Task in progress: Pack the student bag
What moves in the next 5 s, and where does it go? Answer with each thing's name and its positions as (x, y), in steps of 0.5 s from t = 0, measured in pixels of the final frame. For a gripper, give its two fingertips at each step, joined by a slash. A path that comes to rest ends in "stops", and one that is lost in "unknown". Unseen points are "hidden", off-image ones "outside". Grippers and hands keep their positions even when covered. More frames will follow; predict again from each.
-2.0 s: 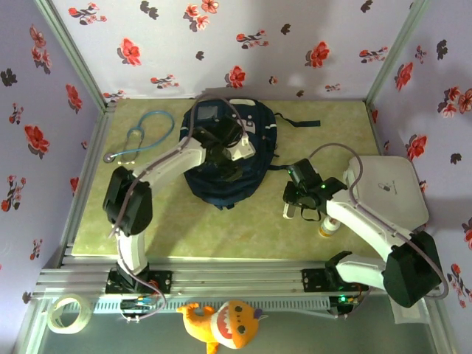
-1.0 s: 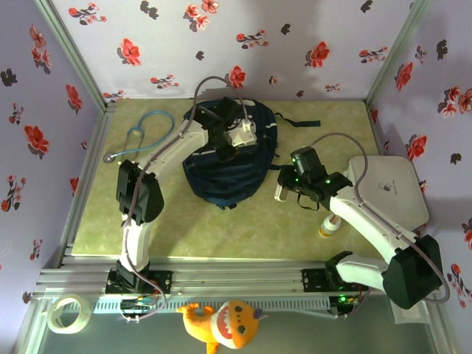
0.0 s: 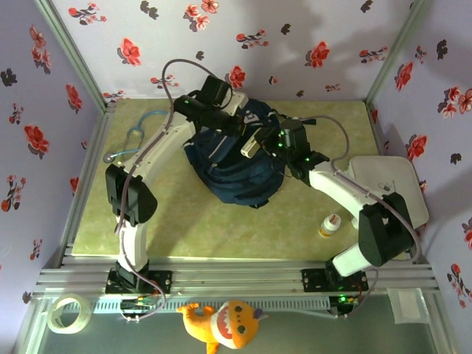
robot's left gripper: (242, 129)/(242, 129) (239, 125)/(239, 125) (222, 139)/(236, 139) (204, 165)/(213, 159) (208, 163)/(213, 159) (213, 158)/(213, 158) (220, 154)/(220, 153) stops
robot's right gripper: (258, 134)/(262, 139) (257, 123)/(261, 132) (275, 141)/(285, 152) (262, 165)/(275, 172) (255, 168)/(269, 174) (241, 171)/(255, 175) (223, 178)/(234, 179) (226, 177)/(233, 178) (235, 177)/(235, 177) (262, 181)/(263, 181) (250, 179)/(264, 176)

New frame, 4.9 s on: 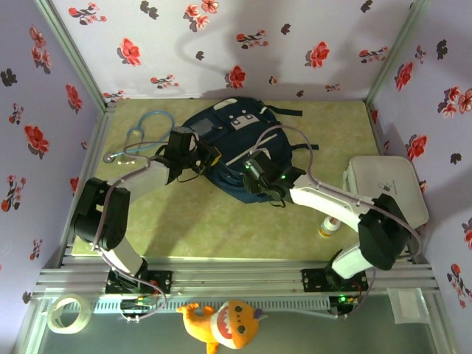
navy blue backpack: (239, 148) (240, 148) (240, 148) (240, 148) (240, 148) (235, 150) (226, 154) (221, 155) (223, 154) (227, 153) (229, 153)
robot's left gripper: (220, 155)/(220, 155) (221, 152)/(221, 152) (221, 152)/(221, 152) (221, 152)/(221, 152) (221, 152)/(221, 152) (213, 152)/(216, 147) (179, 162)/(185, 150) (180, 168)/(184, 159) (188, 162)/(188, 162) stops
robot's right gripper: (251, 180)/(263, 178) (245, 174)/(261, 169) (240, 174)/(249, 171) (242, 175)/(247, 172) (257, 172)/(258, 172) (255, 171)/(255, 171) (208, 172)/(208, 172) (200, 174)/(201, 174) (204, 173)/(204, 173) (237, 175)/(237, 175) (252, 170)/(252, 170)

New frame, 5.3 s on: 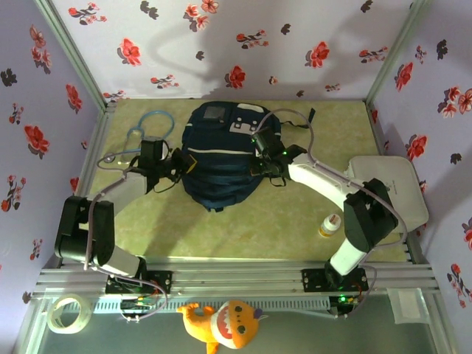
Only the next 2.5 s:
robot's left gripper: (194, 162)/(194, 162) (196, 160)/(196, 160) (182, 148)/(190, 137) (115, 170)/(139, 155) (117, 177)/(143, 169) (127, 169)/(153, 165)
robot's right gripper: (257, 164)/(257, 164) (260, 159)/(264, 158) (277, 132)/(304, 132) (326, 159)/(354, 168) (327, 169)/(353, 177) (321, 156)/(347, 162)

